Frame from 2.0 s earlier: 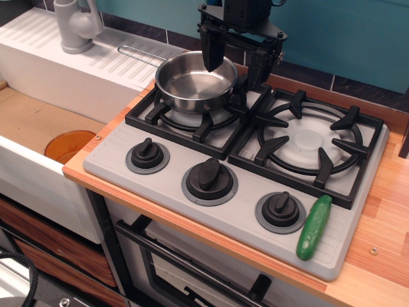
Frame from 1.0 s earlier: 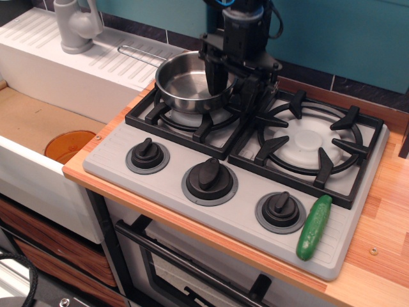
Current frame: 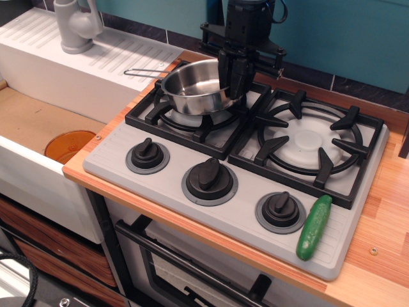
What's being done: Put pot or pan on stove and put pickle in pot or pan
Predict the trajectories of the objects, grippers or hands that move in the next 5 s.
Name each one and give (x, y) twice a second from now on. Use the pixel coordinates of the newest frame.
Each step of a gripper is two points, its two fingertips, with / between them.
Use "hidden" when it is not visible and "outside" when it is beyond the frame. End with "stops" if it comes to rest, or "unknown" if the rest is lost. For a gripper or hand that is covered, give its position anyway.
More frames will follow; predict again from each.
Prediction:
steel saucepan: (201, 86) (223, 65) (281, 74) (328, 99) (331, 119) (330, 126) stops
black robot gripper: (226, 91)/(235, 98) (254, 65)/(263, 73) (320, 79)/(330, 86) (368, 109)/(379, 117) (369, 118)/(383, 127) (356, 116)/(388, 133) (338, 109)/(398, 141) (318, 128)/(378, 158) (301, 161)/(362, 189) (298, 175)/(358, 205) (295, 189)/(353, 222)

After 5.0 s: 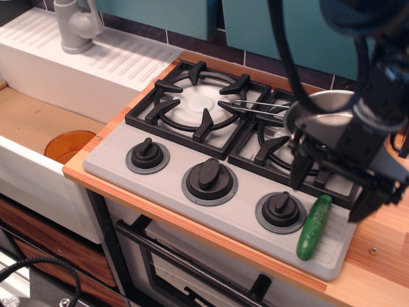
green pickle: (314, 228) (315, 228) (315, 228) (316, 228) (326, 230) (324, 229) (310, 226) (319, 180) (323, 138) (321, 132) (313, 125)
black robot gripper: (295, 189)/(353, 222) (296, 199)/(354, 232) (298, 209)/(356, 242) (300, 220)/(357, 251) (311, 224)/(353, 246) (309, 224)/(342, 240) (296, 221)/(327, 235) (305, 174)/(335, 188) (311, 133)/(338, 145) (309, 123)/(341, 136) (300, 120)/(352, 139)

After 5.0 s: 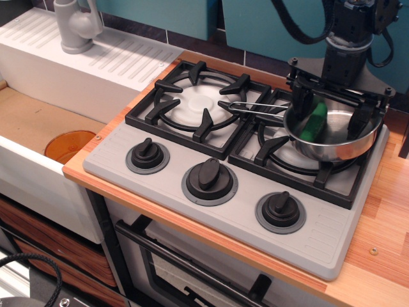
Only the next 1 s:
black robot gripper: (300, 120)/(352, 139) (288, 113)/(343, 132) (263, 91)/(313, 110)

